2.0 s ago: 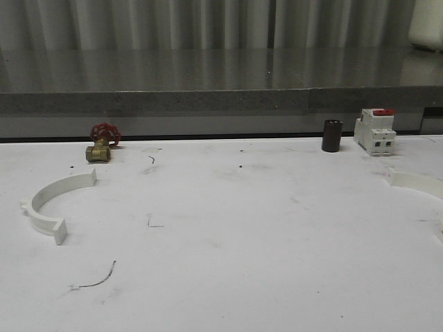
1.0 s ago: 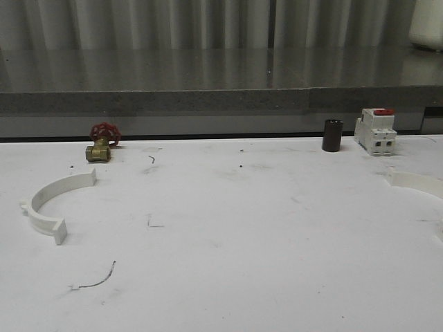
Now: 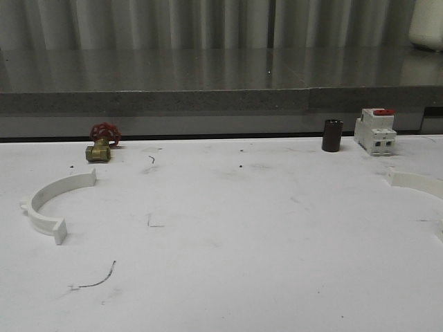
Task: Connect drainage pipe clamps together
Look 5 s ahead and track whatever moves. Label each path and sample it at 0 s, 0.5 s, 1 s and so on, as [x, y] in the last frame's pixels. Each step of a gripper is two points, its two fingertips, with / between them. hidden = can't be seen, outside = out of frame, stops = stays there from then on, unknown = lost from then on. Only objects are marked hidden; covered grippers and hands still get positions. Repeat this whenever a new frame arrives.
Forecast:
white half-ring pipe clamp: [57, 206] [57, 206] [57, 206] [57, 206] [58, 206] [61, 205] [73, 199] [162, 167] [213, 190] [220, 199] [221, 204]
robot's left gripper: outside outside outside outside/[19, 159] [16, 200]/[45, 202] [30, 205]/[43, 206] [43, 197]/[53, 198] [140, 159]/[150, 159] [192, 197]/[204, 195] [192, 204]/[205, 202] [187, 188]/[205, 186]

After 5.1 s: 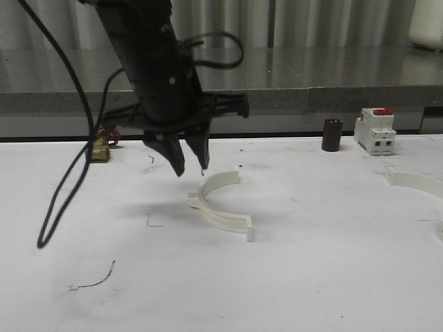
white half-ring pipe clamp: [431, 203] [431, 203] [431, 203] [431, 203] [431, 203] [431, 203] [431, 203] [429, 203] [392, 181] [315, 164] [278, 177]
robot's left gripper: [186, 171]/[204, 170] [92, 9]/[110, 10] outside outside stops
robot's right gripper: outside outside outside outside outside outside outside outside outside [315, 143]/[333, 143] [293, 176]/[310, 176]

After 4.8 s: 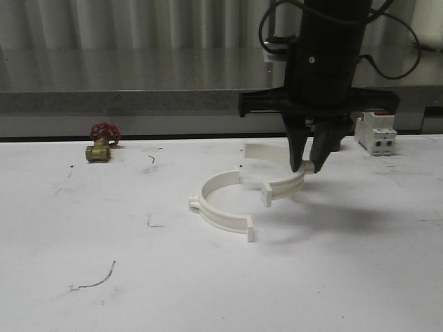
white half-ring pipe clamp: [280, 174] [275, 181] [271, 186] [270, 185] [271, 192] [272, 202] [269, 201] stops
robot's right gripper: [296, 167]/[314, 167] [289, 182]/[306, 182] [286, 181]/[303, 181] [286, 180]/[302, 179] [287, 185]/[303, 185] [287, 195]/[304, 194] [280, 194]/[299, 194] [286, 136]/[306, 137] [375, 39]/[398, 36] outside outside

